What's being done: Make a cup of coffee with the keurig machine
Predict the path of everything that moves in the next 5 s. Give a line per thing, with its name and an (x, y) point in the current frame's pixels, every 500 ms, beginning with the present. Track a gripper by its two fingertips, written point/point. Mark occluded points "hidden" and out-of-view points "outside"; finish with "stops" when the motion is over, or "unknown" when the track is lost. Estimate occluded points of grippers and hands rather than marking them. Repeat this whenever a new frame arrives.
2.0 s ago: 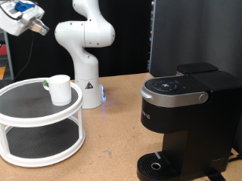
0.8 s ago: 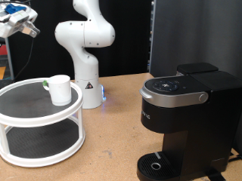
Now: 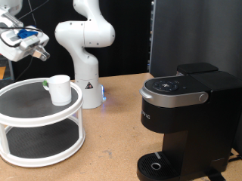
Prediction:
white mug with green-marked handle: (59, 90) (59, 90) (59, 90) (59, 90) (59, 90) (59, 90) (59, 90) (59, 90) (59, 89) (58, 80) (63, 78)
robot gripper: (45, 59)/(48, 57) (47, 66)/(51, 63) (43, 73)/(52, 68) (39, 79)/(54, 71) (38, 83)/(54, 75) (39, 85)/(53, 77) (40, 87)/(52, 79) (42, 88)/(50, 81) (45, 85)/(48, 83) (44, 77)/(47, 74) (49, 75)/(52, 72)

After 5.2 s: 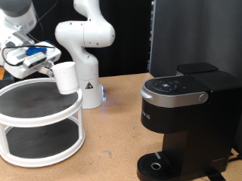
white mug with green-marked handle: (65, 78) (85, 82) (103, 82) (107, 87) (109, 102) (110, 115) (110, 123) (113, 128) (123, 133) (132, 136) (140, 138)
robot gripper: (51, 75)/(54, 72) (71, 78)/(73, 75) (89, 77)/(91, 74) (93, 82)/(95, 79) (95, 96)/(97, 93) (96, 110)/(99, 107) (97, 118)/(99, 115) (100, 123)/(103, 119) (110, 127)/(112, 124) (118, 130)/(121, 126) (127, 132)/(129, 129)

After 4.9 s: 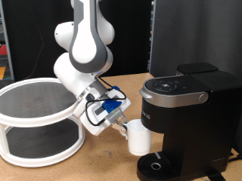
white mug with green-marked handle: (138, 137) (147, 144) (153, 152) (155, 153) (157, 155) stops
robot gripper: (125, 131)/(127, 127) (133, 138)/(136, 135) (139, 146)/(142, 142) (140, 149)/(144, 142) (141, 153)/(147, 142) (134, 147)/(142, 134) (128, 141)/(136, 126) (121, 135)/(131, 118) (120, 115)/(131, 98) (124, 104)/(134, 86) (129, 81)/(137, 66)

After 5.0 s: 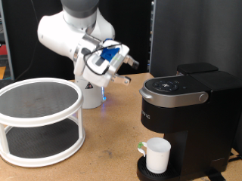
robot gripper: (129, 81)/(137, 66) (127, 60)/(135, 46) (127, 57)/(133, 45) (139, 53)/(138, 50) (143, 56)/(127, 54) (145, 58)/(125, 55) (152, 57)/(131, 52) (160, 59)/(140, 51) (170, 59)/(150, 50) (180, 58)/(161, 49) (183, 63)/(167, 55)

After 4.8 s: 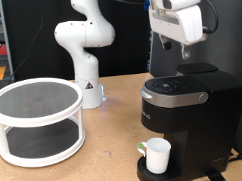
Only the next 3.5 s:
robot gripper: (186, 58)/(168, 49) (180, 71)/(166, 64) (172, 80)/(165, 76) (168, 83)/(163, 81) (167, 85)/(162, 83) (166, 87)/(161, 84) (166, 88)/(161, 86) (167, 89)/(163, 87)

